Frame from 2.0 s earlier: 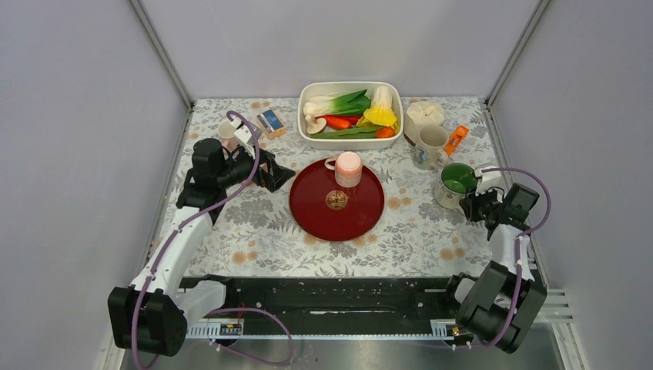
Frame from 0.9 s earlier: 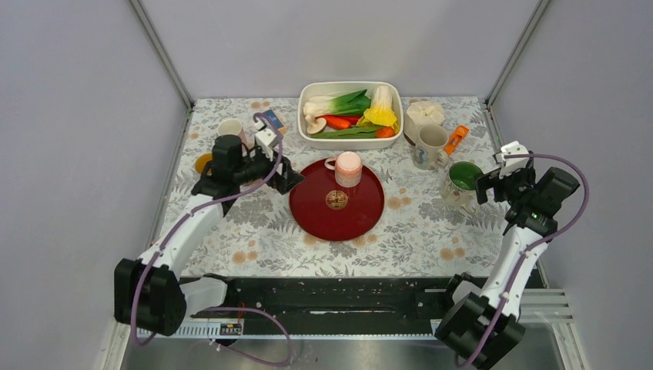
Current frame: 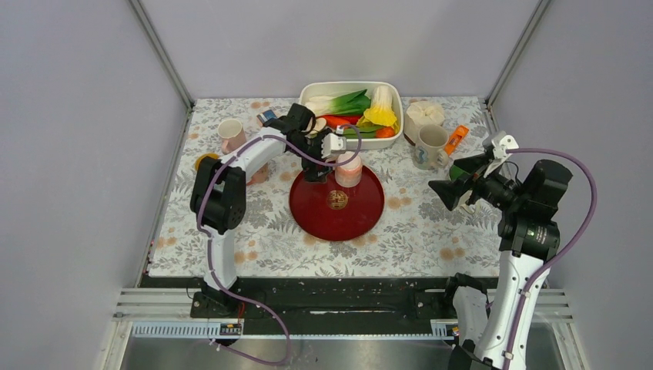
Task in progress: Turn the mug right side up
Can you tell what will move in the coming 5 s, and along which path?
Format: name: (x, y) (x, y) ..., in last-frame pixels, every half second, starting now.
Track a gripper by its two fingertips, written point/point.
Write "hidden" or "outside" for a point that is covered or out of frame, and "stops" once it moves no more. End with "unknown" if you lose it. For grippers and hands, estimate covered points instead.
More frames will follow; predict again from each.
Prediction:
pink and white mug: (347, 169) (347, 169) (347, 169) (349, 171) (351, 173) (353, 174) (358, 150) (362, 125) (356, 118) stops
robot's left gripper: (326, 157)/(326, 181) (330, 155)/(329, 179) (338, 157)/(336, 180) (336, 171)/(335, 183) (340, 175)/(340, 181) (339, 173)/(339, 174) (344, 168)/(346, 170) (347, 135)/(348, 136) (346, 128)/(346, 129) (343, 132)/(343, 133) (349, 137)/(349, 137)
robot's right gripper: (430, 181)/(454, 161) (421, 192)/(442, 171) (419, 197)/(439, 176) (418, 198)/(438, 177) (418, 199)/(438, 178) (418, 199)/(438, 178) (420, 186)/(438, 171) (420, 169)/(439, 157) (402, 164)/(417, 153) (370, 151)/(379, 141) (355, 153)/(362, 143)

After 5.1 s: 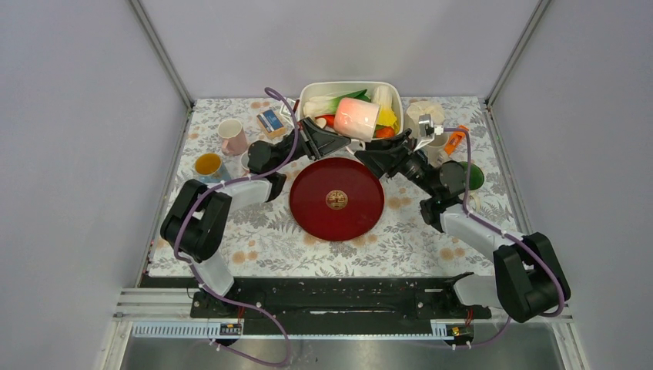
pink and white mug: (356, 120) (360, 121) (361, 123) (363, 124) (366, 123) (389, 111) (405, 141) (410, 172) (407, 181) stops
robot's left gripper: (350, 138)/(350, 139) (355, 142)/(355, 142) (358, 143)/(358, 144) (363, 146)/(363, 147) (368, 151)/(366, 157) (351, 144)/(351, 157) (291, 129)/(306, 147) (256, 158)/(280, 173) (247, 161)/(273, 176) stops
robot's right gripper: (355, 151)/(361, 141) (356, 147)/(359, 143) (360, 145)/(362, 143) (365, 146)/(367, 143) (368, 144)/(370, 141) (396, 129)/(398, 126) (412, 163)/(417, 160) (415, 188)/(420, 186) (413, 194)/(417, 192) (412, 197)/(416, 195) (406, 199)/(427, 189)

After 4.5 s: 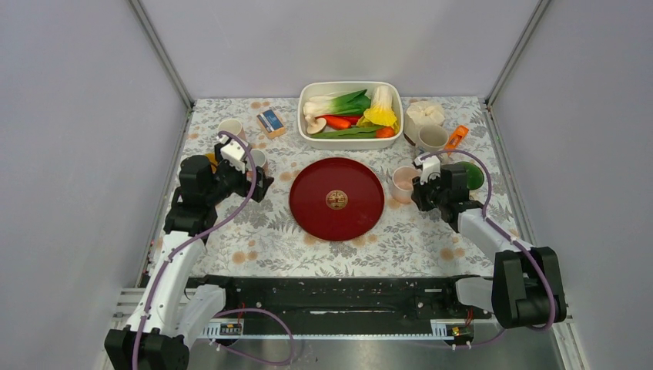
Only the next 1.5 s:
robot's left gripper: (247, 162)/(273, 177) (246, 163)/(272, 178) (226, 154)/(256, 169) (187, 168)/(228, 181)
robot's right gripper: (412, 197)/(417, 195) (406, 199)/(426, 189) (434, 174)/(469, 161) (477, 225)/(527, 208)

